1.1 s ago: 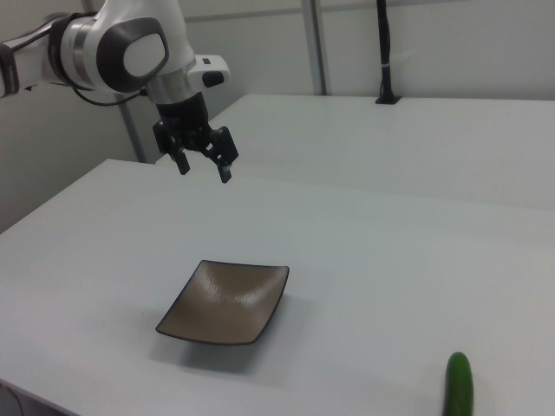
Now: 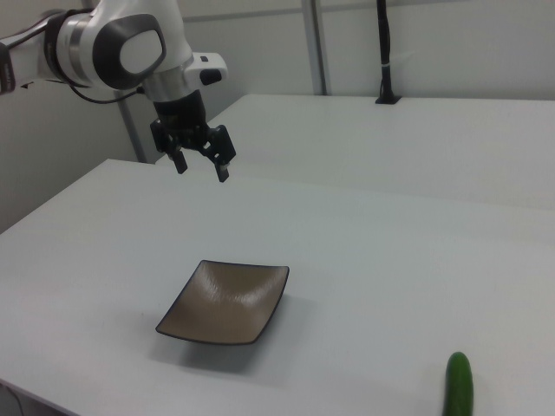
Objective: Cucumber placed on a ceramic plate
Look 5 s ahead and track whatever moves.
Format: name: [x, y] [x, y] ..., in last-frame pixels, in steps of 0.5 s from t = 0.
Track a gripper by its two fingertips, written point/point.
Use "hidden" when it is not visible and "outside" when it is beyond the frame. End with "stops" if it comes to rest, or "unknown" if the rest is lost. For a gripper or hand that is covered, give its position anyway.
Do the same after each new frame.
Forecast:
green cucumber: [459, 395] [459, 395] [459, 395] [459, 395] [459, 395] [459, 395] [459, 395] [456, 397] [454, 398] [450, 389] [384, 306]
gripper: [223, 179]/[185, 172] [228, 191]/[183, 187] [262, 200]/[215, 196] [362, 229]/[309, 225] [433, 310]/[376, 301] [462, 358]/[406, 348] [481, 391]/[423, 382] [481, 414]/[426, 404] outside/[436, 410] [469, 411]/[442, 406] [416, 326]/[391, 323]

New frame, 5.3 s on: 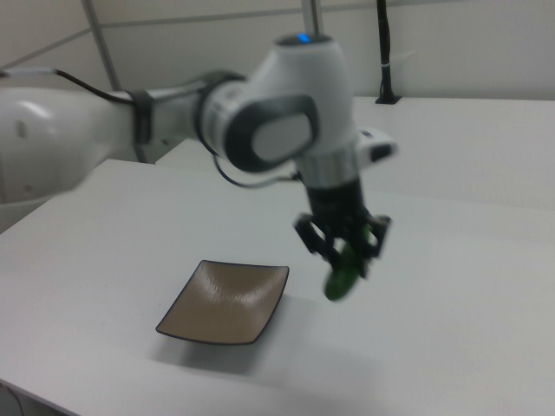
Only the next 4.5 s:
green cucumber: [349, 262] [289, 230] [239, 228] [221, 260] [223, 278] [225, 296] [225, 303] stops
gripper: [365, 275]/[340, 273] [298, 230]/[274, 230] [247, 236]/[227, 235] [234, 283]/[214, 281] [234, 312]/[215, 309] [243, 306]/[205, 300] [232, 249]/[190, 246] [215, 197]/[171, 195] [203, 189]/[161, 183] [225, 168]/[186, 162]

